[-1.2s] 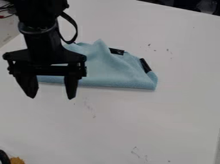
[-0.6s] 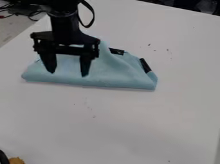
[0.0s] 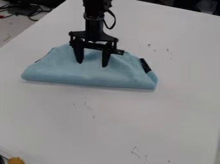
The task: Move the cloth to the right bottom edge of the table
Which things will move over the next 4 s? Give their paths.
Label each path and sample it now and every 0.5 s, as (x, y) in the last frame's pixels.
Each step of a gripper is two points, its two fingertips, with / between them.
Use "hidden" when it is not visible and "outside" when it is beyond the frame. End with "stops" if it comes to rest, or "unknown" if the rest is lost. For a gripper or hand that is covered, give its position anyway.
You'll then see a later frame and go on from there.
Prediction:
light blue folded cloth: (92, 67) (92, 67) (93, 67) (95, 67) (105, 74) (117, 83) (129, 92) stops
black robot gripper: (80, 63)/(104, 67) (88, 70)/(110, 72) (93, 73)/(116, 75) (99, 76)/(121, 78) (109, 85)/(132, 87) (120, 94)/(145, 97) (132, 103)/(158, 108) (130, 94)/(157, 98) (127, 77)/(156, 82)

